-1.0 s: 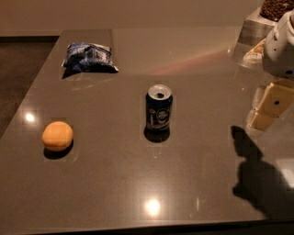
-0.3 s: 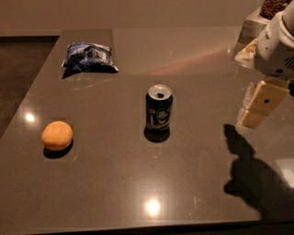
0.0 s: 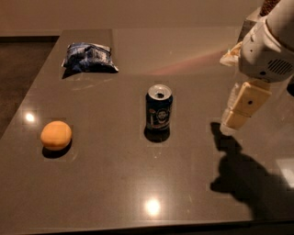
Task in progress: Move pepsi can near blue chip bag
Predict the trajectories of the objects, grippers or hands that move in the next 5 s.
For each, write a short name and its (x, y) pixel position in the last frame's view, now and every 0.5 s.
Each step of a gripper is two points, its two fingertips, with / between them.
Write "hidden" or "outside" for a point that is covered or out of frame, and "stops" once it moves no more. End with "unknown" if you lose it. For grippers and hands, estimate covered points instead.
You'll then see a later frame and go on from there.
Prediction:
blue pepsi can: (159, 109) (159, 109) (159, 109) (159, 109) (159, 109) (159, 109) (158, 110) (147, 99) (132, 91) (118, 83) (112, 72)
robot gripper: (226, 131)/(221, 61) (204, 135)/(197, 68) (184, 138)/(176, 74) (178, 136)/(172, 74) (172, 134)/(167, 74) (167, 127)/(164, 78) (164, 112)/(162, 91) (151, 99)/(149, 81) (135, 88)/(133, 71) (120, 79)/(118, 63) (113, 68)/(113, 54)

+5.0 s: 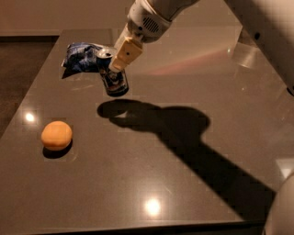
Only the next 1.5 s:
blue pepsi can: (112, 72) (116, 62) (115, 65) (30, 97)
robot gripper: (113, 68)/(113, 54) (119, 58)/(118, 46) (119, 56)/(118, 49) (121, 55)/(119, 50)

